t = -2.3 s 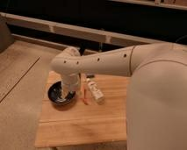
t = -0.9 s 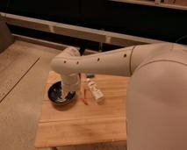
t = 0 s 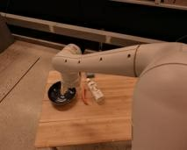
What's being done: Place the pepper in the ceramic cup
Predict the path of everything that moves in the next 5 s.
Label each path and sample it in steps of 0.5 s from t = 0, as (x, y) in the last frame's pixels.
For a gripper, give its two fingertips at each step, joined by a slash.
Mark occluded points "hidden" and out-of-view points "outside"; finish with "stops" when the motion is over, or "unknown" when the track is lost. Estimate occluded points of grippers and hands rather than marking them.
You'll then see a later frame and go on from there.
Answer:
robot's right gripper: (64, 93)/(82, 91) (58, 81)/(77, 77) (64, 84)/(81, 82) (71, 83)/(87, 83) (72, 82)/(88, 83) (74, 83)/(90, 83) (76, 84)/(88, 85) (75, 85)/(87, 85) (75, 87)/(91, 87) (76, 86)/(91, 86) (77, 87)/(88, 87)

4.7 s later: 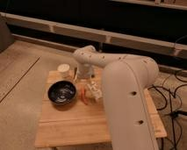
robot's right gripper: (76, 87)/(89, 87) (77, 85)/(87, 85) (75, 82)/(86, 82) (75, 82)/(86, 82) (74, 84)/(85, 84) (76, 86)/(87, 86) (79, 88)/(89, 88) (79, 89)/(89, 89) (78, 91)/(88, 90) (80, 91)/(85, 91) (81, 88)/(82, 88)

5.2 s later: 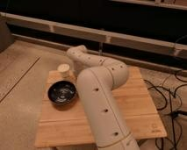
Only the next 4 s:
red chili pepper: hidden (77, 74) (74, 67) (66, 57) (59, 55) (60, 59) (60, 61) (61, 63) (62, 66)
robot's right gripper: (80, 82)/(81, 82) (76, 68)/(77, 68) (75, 64)/(76, 64) (62, 51)/(63, 51) (52, 50)/(53, 50) (57, 57)/(58, 56) (59, 56)/(60, 56) (55, 58)/(65, 56) (54, 58)/(67, 55)

